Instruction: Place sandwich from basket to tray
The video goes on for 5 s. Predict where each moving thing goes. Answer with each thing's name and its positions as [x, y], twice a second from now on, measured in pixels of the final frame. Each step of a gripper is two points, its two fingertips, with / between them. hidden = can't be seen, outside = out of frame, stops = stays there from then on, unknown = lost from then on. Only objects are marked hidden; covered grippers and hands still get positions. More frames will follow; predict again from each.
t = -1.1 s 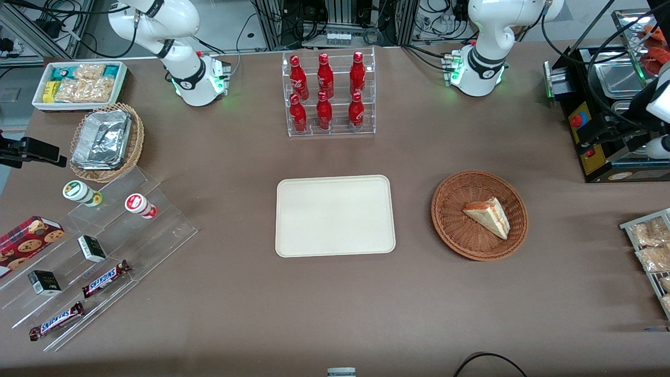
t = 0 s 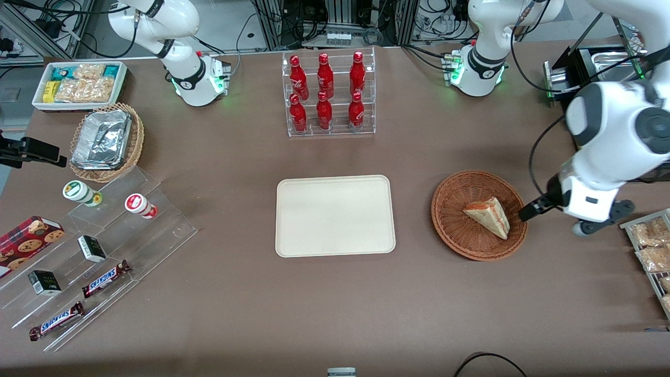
triangular sandwich: [489, 216] [489, 216] [489, 216] [489, 216] [489, 217] [458, 217] [396, 216] [344, 215] [341, 216] stops
gripper: [524, 217]/[552, 202] [498, 214]/[520, 196] [492, 215]/[510, 195] [482, 221]/[499, 202] [486, 221]/[493, 212] [481, 208]/[485, 205] [397, 200]/[402, 199] [337, 201]/[342, 201] [334, 207]/[339, 207] [330, 208]/[342, 209] [320, 207]/[351, 207]

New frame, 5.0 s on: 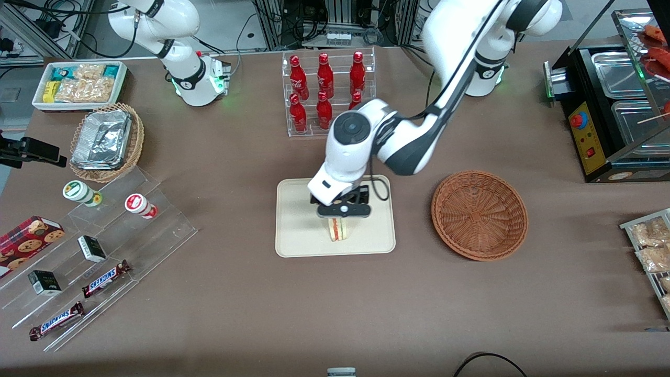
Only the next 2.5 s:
gripper: [323, 207]/[354, 207] [398, 217]/[434, 209] [478, 189]/[519, 183] [531, 155]/[575, 155] [571, 145]/[615, 146] [571, 151]/[616, 151]

